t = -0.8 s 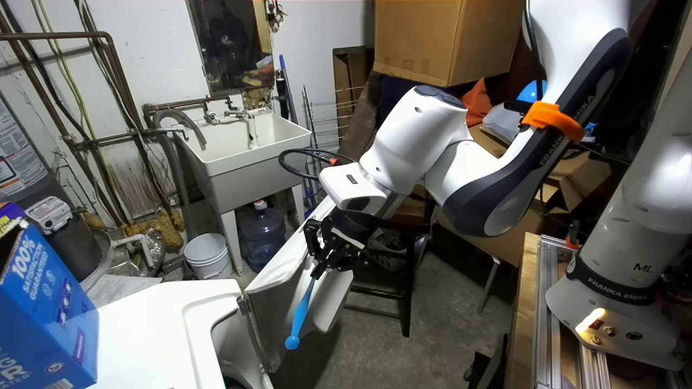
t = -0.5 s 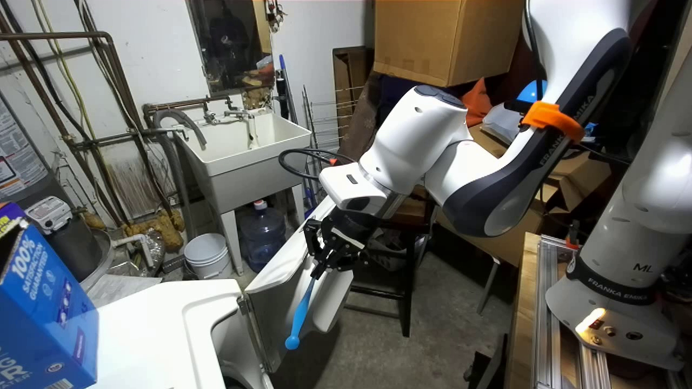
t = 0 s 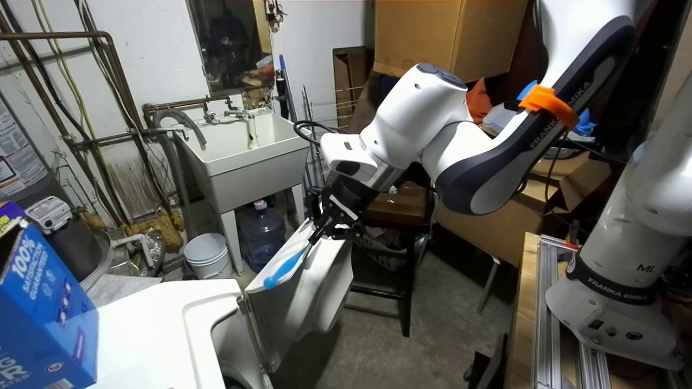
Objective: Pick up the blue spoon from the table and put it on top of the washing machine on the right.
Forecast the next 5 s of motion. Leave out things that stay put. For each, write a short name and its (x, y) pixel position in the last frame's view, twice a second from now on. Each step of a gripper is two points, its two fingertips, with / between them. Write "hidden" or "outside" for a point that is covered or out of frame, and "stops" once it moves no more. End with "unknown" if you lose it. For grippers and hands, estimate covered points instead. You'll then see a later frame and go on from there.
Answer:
blue long-handled spoon: (285, 267) (281, 254) (241, 249) (201, 246) (187, 287) (160, 358) (175, 380) hidden hidden hidden hidden
gripper: (311, 242)/(312, 242) (312, 232)/(313, 232) (280, 237)/(281, 238) (257, 225)/(258, 226) (253, 240)/(254, 241) (216, 325)/(217, 326) (209, 331)/(210, 332) (247, 376)/(248, 377) outside outside outside

